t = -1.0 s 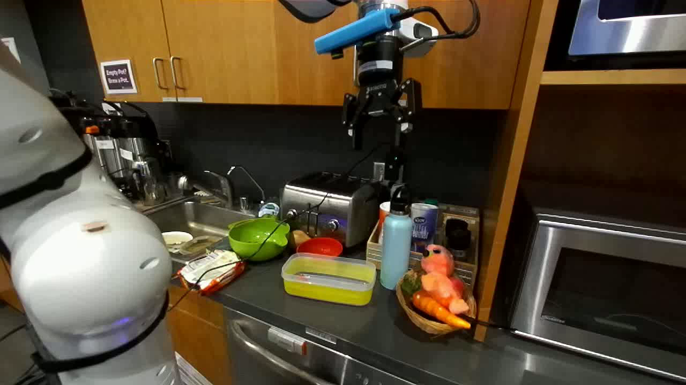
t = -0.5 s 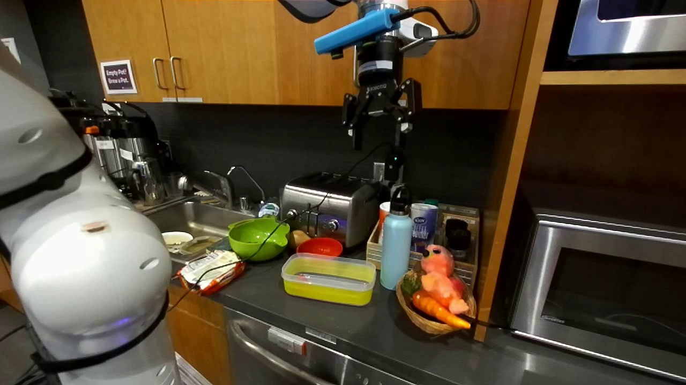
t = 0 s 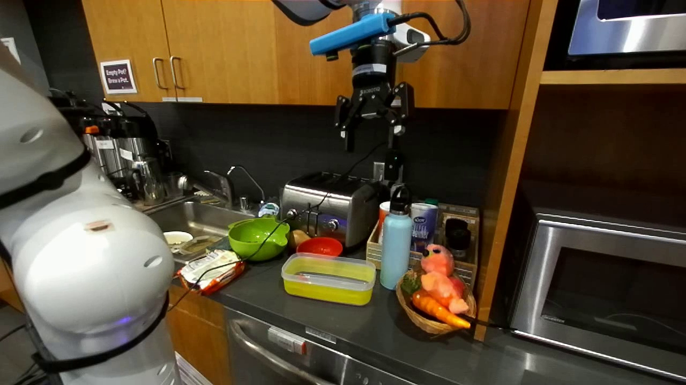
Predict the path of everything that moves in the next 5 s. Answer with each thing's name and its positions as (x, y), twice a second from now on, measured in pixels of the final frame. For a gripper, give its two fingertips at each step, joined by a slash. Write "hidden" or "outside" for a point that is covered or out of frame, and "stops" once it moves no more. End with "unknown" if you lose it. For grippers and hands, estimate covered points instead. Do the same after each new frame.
black robot gripper: (349, 151)/(391, 149) (308, 174)/(355, 172) (302, 191)/(349, 182) (294, 193)/(341, 182) (273, 186)/(323, 184) (271, 188)/(321, 188) (267, 201)/(315, 197) (266, 214)/(301, 205) (270, 228)/(300, 216) (284, 229)/(312, 215) (297, 230)/(323, 214)

